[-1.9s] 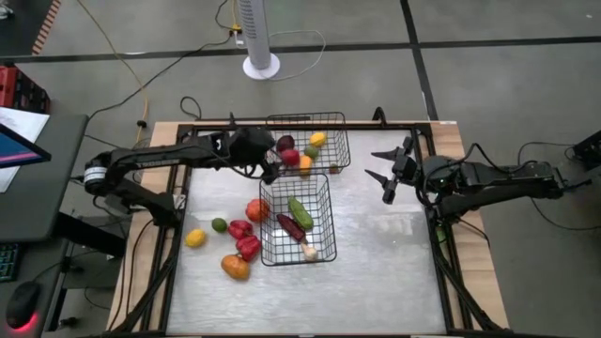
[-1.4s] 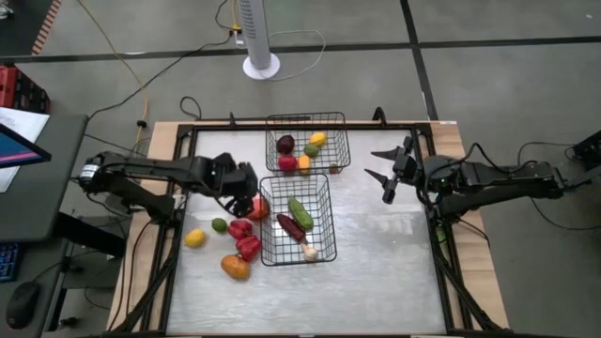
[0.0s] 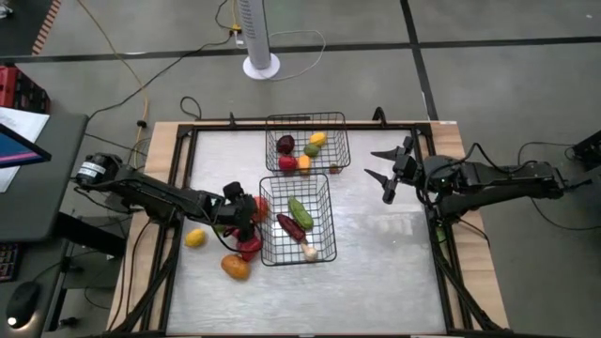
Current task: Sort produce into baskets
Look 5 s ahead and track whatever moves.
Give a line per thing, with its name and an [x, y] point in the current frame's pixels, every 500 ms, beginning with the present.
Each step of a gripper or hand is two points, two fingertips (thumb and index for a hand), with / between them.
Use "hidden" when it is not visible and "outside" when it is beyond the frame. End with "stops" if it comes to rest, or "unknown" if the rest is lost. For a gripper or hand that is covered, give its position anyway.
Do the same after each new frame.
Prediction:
small orange pumpkin: [257, 209] [257, 209] [256, 209] [251, 208] [248, 206] [245, 203] [243, 201] [244, 197] [256, 187] [267, 177] [279, 205]
red bell pepper: [239, 230] [238, 231] [237, 231] [236, 231] [235, 231] [234, 232] [232, 233] [227, 236] stops
robot's left gripper: [253, 200]/[259, 221] [253, 200]/[260, 220] [253, 202]/[259, 216] [248, 193]/[253, 207] [244, 187]/[251, 201] [239, 189]/[250, 206] [234, 191]/[246, 210] [237, 191]/[248, 208] [232, 171]/[244, 185] [261, 170]/[271, 187] [271, 195]/[280, 217]

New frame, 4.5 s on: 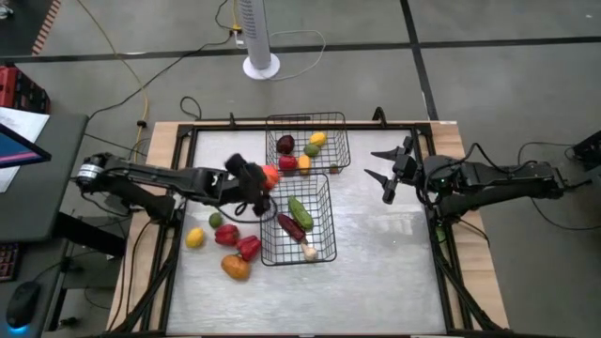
small orange pumpkin: [267, 177] [279, 205] [282, 207] [282, 202] stops
red bell pepper: [248, 248] [248, 248] [248, 248] [248, 248] [249, 249] [250, 248] [243, 224] [265, 219] [281, 224] [284, 240] [286, 250]
robot's left gripper: [261, 170]/[271, 187] [271, 195]/[280, 217] [248, 222]/[256, 246] [240, 241]/[247, 262] [249, 236]/[258, 257] [248, 238]/[255, 257] [237, 218]/[245, 234] [262, 206]/[273, 223] [267, 204]/[279, 226] [243, 204]/[256, 225] [227, 215]/[241, 232]

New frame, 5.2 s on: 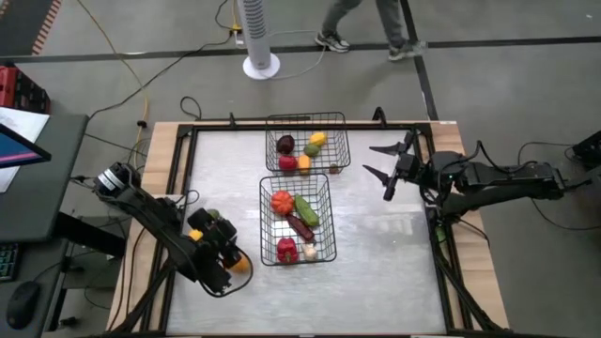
red bell pepper: [222, 231] [221, 233] [221, 238] [219, 243] stops
orange-brown potato: [237, 262] [237, 262] [238, 262] [238, 263] [238, 264] [238, 264] [238, 261] [236, 238] [272, 227] [280, 229] [283, 227]
robot's left gripper: [223, 218]/[236, 235] [217, 218]/[231, 233] [217, 219]/[231, 233] [225, 225]/[236, 242] [233, 241]/[240, 261] [247, 254]/[249, 276] [242, 251]/[244, 269] [240, 229]/[244, 246] [275, 218]/[280, 236] [284, 219]/[288, 238] [286, 216]/[290, 240]

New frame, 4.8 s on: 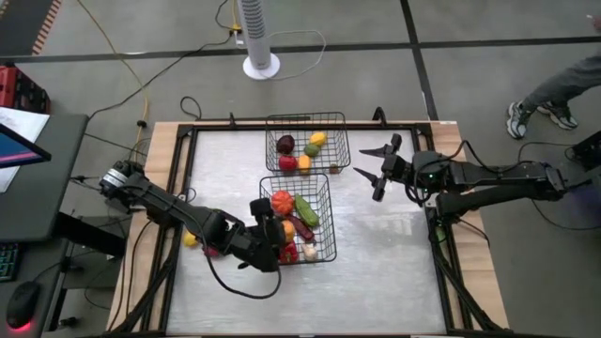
red bell pepper: [215, 246] [215, 246] [215, 246] [215, 246] [215, 246] [215, 246] [216, 246] [219, 241] [257, 224] [281, 215] [292, 212]
hand on the right: outside outside outside outside outside outside outside [573, 38]/[573, 46] [541, 66]/[542, 72] [470, 76]/[471, 83] [400, 71]/[400, 79]
robot's left gripper: [287, 220]/[290, 240] [277, 212]/[283, 237] [217, 240]/[224, 260] [197, 234]/[206, 252] [195, 230]/[205, 246] [207, 240]/[218, 255] [208, 235]/[217, 256] [215, 236]/[220, 251] [253, 215]/[259, 231] [275, 202]/[282, 224] [246, 195]/[258, 216]

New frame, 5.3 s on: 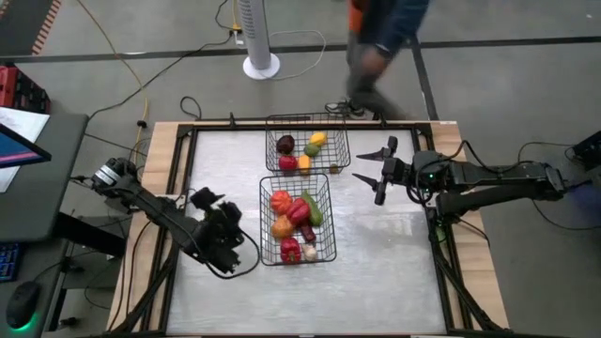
green lime: hidden hidden [212, 215] [213, 216] [224, 203] [241, 181] [258, 159] [276, 159] [277, 164] stops
hand on the right: [360, 66]/[359, 75] [281, 64]/[283, 81] [175, 47]/[177, 77] [139, 27]/[147, 47] outside outside outside outside outside outside outside
robot's left gripper: [226, 195]/[240, 214] [210, 205]/[223, 222] [210, 203]/[223, 217] [211, 209]/[223, 222] [214, 214]/[221, 223] [236, 192]/[244, 201] [262, 153]/[270, 162] [277, 146]/[285, 154] [280, 145]/[291, 160] [246, 206]/[252, 220] [201, 235]/[211, 246]

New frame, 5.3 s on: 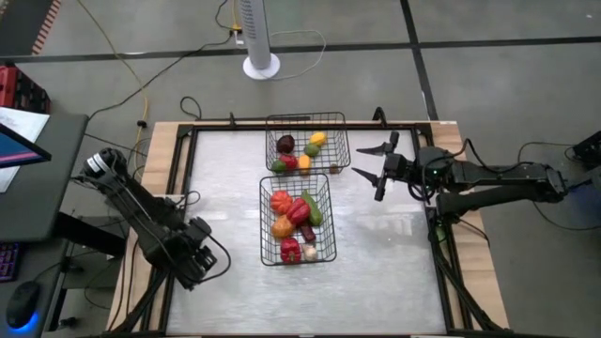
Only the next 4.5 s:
yellow lemon: hidden hidden [197, 238] [198, 238] [198, 238] [201, 238] [241, 205] [272, 156] [284, 161] [330, 159]
robot's left gripper: [196, 237]/[206, 248] [190, 236]/[200, 246] [191, 236]/[201, 246] [195, 233]/[205, 243] [192, 237]/[203, 246] [197, 239]/[205, 246] [239, 202]/[247, 211] [268, 154]/[276, 162] [274, 144]/[285, 159] [268, 151]/[276, 168]

